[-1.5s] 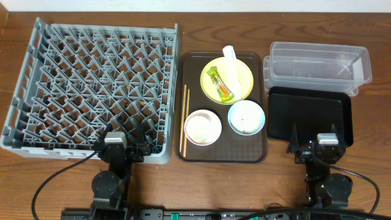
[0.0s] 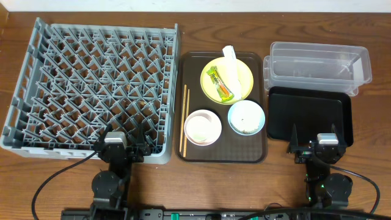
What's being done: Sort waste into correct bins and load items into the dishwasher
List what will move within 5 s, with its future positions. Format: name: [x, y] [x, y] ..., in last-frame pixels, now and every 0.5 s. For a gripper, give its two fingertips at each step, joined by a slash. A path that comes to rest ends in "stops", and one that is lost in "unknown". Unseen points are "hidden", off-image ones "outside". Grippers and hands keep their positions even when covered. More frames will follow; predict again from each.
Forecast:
white rolled paper napkin: [232, 72] [232, 72] [232, 72] [232, 72] [232, 72] [232, 72] [232, 72] [236, 65] [242, 53] [313, 53] [309, 76]
robot's right gripper: [295, 125]/[331, 125] [295, 125]/[330, 125] [297, 119]/[332, 122] [292, 92]/[325, 93] [279, 79]/[309, 77] [241, 70]/[271, 63] [228, 66]/[249, 62] [231, 81]/[242, 81] [246, 64]/[246, 64] [319, 63]/[319, 63] [287, 40]/[310, 57]

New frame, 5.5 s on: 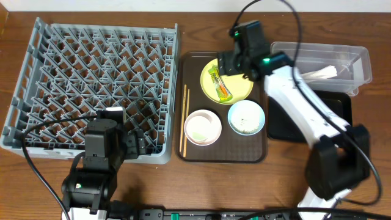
green and orange snack wrapper: [220, 83] [220, 83] [245, 75] [293, 66] [308, 68] hidden [290, 70] [290, 70] [290, 70] hidden [290, 70]
light blue bowl: [246, 117] [246, 117] [246, 117] [246, 117] [246, 117] [246, 117] [246, 117] [246, 117] [252, 112] [263, 102] [277, 109]
rice and food scraps: [246, 119] [246, 119] [246, 119] [246, 119] [246, 119] [246, 119] [246, 119] [246, 119] [252, 113] [262, 104] [277, 112]
robot's right gripper: [219, 61]/[243, 58] [215, 88]/[226, 85] [232, 69]/[232, 69] [306, 65]/[306, 65] [302, 49]/[320, 73] [265, 66]/[294, 73] [229, 106]/[249, 104] [224, 114]/[235, 114] [231, 115]/[231, 115] [247, 98]/[247, 98] [262, 100]/[262, 100]

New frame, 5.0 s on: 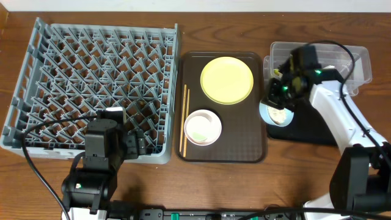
light blue bowl: [277, 109] [282, 111] [280, 110] [278, 109] [279, 105] [287, 101] [305, 98] [324, 96] [323, 101] [318, 111] [311, 83]
rice and food scraps: [277, 112] [284, 114] [284, 114] [284, 113] [287, 118] [292, 121] [298, 120] [305, 119] stops
robot's right gripper: [262, 100]/[262, 100] [274, 101]/[274, 101] [278, 101]/[278, 101] [275, 99]/[275, 99] [276, 94]/[276, 94] [287, 87]/[287, 87] [320, 82]/[320, 82] [335, 83]/[335, 83] [331, 89]/[331, 89] [320, 101]/[320, 101] [300, 77]/[300, 77]

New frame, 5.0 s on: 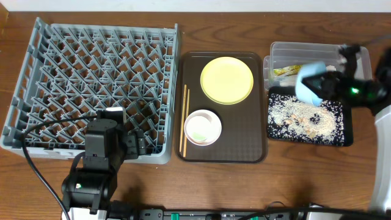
light blue bowl: [311, 83] [254, 62] [223, 71] [217, 79] [219, 75] stops
white cup: [199, 128] [199, 128] [199, 128] [199, 128] [199, 128] [202, 121] [213, 96] [214, 78] [203, 79] [202, 83] [198, 87]
robot's left gripper: [112, 128]/[141, 128] [112, 128]/[141, 128] [112, 128]/[141, 128] [112, 128]/[141, 128] [112, 128]/[141, 128] [112, 128]/[141, 128] [117, 116]/[147, 115] [159, 80]/[180, 87] [184, 78]/[195, 97] [189, 78]/[197, 102] [191, 81]/[197, 104]
robot's right gripper: [300, 77]/[300, 77] [232, 66]/[232, 66] [211, 85]/[211, 85] [204, 81]/[214, 75] [205, 112]/[214, 106] [206, 120]/[206, 120] [232, 78]/[232, 78] [222, 74]/[222, 74] [210, 74]/[210, 74] [208, 79]/[208, 79] [204, 82]/[204, 82]

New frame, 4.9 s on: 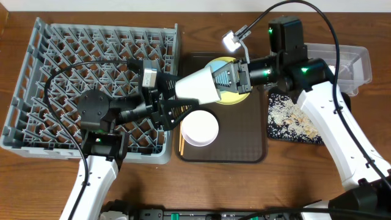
white cup: [198, 87] [198, 87] [198, 87] [200, 89] [189, 86] [178, 81] hidden hidden hidden [117, 119] [117, 119]
robot's left gripper: [190, 80]/[197, 104] [193, 83]/[198, 104] [193, 84]/[198, 102] [194, 85]/[199, 104] [190, 84]/[196, 98] [157, 84]/[171, 87] [109, 94]/[128, 89] [103, 117]/[122, 109] [102, 126]/[127, 115] [109, 105]/[138, 97] [173, 111]/[201, 119]
robot's right gripper: [204, 82]/[204, 82] [204, 83]/[204, 83] [203, 84]/[203, 84] [200, 87]/[200, 86] [215, 80]/[219, 80] [244, 86]/[252, 87] [254, 89]/[263, 89] [254, 90]/[264, 90] [255, 91]/[264, 91] [249, 94]/[276, 95] [288, 86]/[320, 95]

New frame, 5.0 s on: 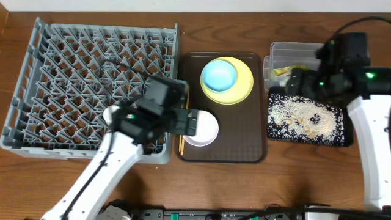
pale pink bowl: [200, 128] [200, 128] [200, 128] [200, 128] [200, 128] [200, 128] [199, 128] [199, 128] hidden [142, 58] [134, 56]
robot's left gripper: [173, 111]/[201, 119] [208, 126]/[229, 137] [210, 134]/[223, 141] [213, 133]/[222, 138] [214, 134]/[221, 137] [215, 135]/[221, 138] [217, 137]/[221, 139] [220, 132]/[221, 132] [199, 93]/[200, 93] [149, 53]/[149, 53] [134, 51]/[134, 51]
robot's right gripper: [288, 86]/[320, 95] [296, 89]/[328, 100] [296, 90]/[328, 101] [296, 90]/[328, 101] [296, 91]/[328, 102] stops

